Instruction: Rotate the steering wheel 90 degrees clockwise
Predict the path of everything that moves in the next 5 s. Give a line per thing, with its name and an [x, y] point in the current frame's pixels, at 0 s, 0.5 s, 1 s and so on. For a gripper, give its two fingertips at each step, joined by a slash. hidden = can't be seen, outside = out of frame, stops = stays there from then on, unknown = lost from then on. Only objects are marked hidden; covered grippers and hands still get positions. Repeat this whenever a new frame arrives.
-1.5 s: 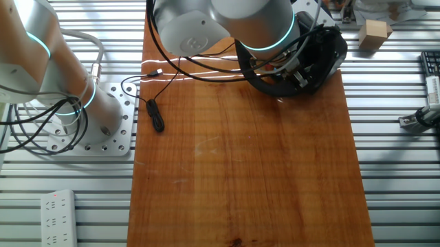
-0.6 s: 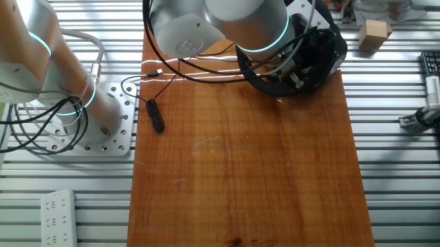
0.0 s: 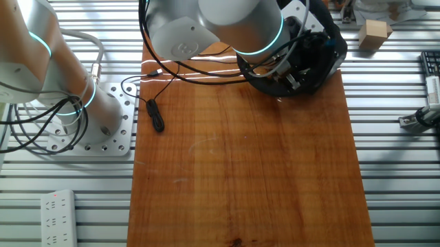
black steering wheel: [289, 46] [289, 46] [289, 46] [289, 46] [291, 43] [292, 40] stops
gripper: [290, 81]/[290, 81] [288, 81]/[288, 81] [285, 81]/[285, 81] [283, 81]/[283, 81] [282, 79]/[282, 79] [282, 75]/[282, 75] stops

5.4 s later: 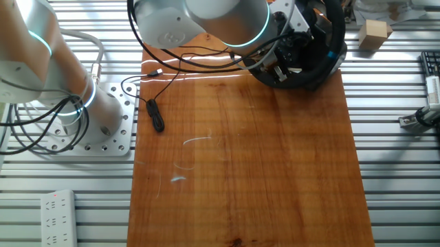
gripper: [280, 70]/[280, 70] [280, 70]/[280, 70] [280, 70]/[280, 70] [280, 71]/[280, 71] [281, 71]/[281, 71] [283, 74]/[283, 74] [284, 75]/[284, 75] [281, 72]/[281, 72] [273, 66]/[273, 66] [264, 65]/[264, 65] [276, 67]/[276, 67]

